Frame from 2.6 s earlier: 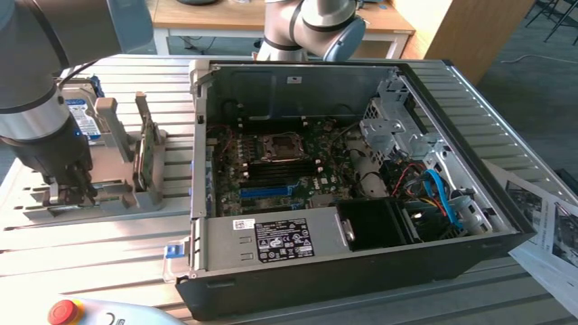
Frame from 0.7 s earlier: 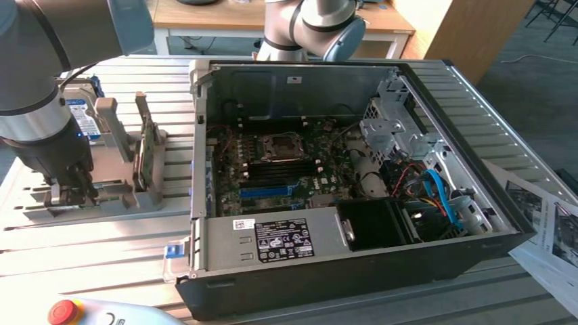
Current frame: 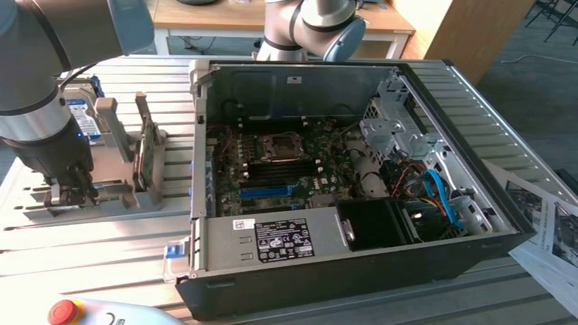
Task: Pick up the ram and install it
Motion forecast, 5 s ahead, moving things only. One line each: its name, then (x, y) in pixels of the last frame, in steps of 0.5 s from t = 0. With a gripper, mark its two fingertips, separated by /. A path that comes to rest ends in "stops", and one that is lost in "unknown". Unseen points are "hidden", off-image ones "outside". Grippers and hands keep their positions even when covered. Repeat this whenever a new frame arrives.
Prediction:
green RAM stick: (74, 206) (74, 205) (74, 205) (74, 204) (73, 204) (73, 203) (72, 202) (71, 200) (69, 198) (67, 195) (65, 193)
gripper: (91, 199)/(89, 206) (91, 201)/(90, 204) (91, 201)/(90, 204) (90, 201)/(90, 203) (90, 202)/(90, 203) (90, 201)/(89, 202) (89, 200)/(88, 200) (87, 198)/(87, 198) (85, 195)/(85, 196) (84, 193)/(84, 194) (82, 191)/(82, 192)

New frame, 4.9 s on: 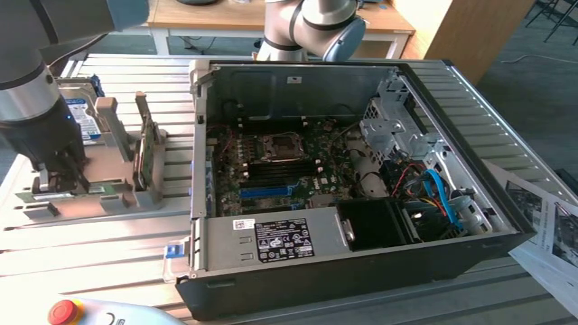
green RAM stick: (66, 193) (63, 190) (60, 187) (56, 184) (53, 181) (51, 179) (48, 176) (46, 173) (43, 169) (40, 165) (37, 161)
gripper: (82, 191)/(82, 192) (80, 188)/(80, 189) (77, 185)/(77, 186) (75, 181)/(74, 182) (72, 179)/(72, 180) (70, 176)/(70, 177) (68, 174)/(67, 175) (65, 171)/(65, 172) (62, 167)/(62, 168) (60, 164)/(59, 165) (56, 160)/(56, 161)

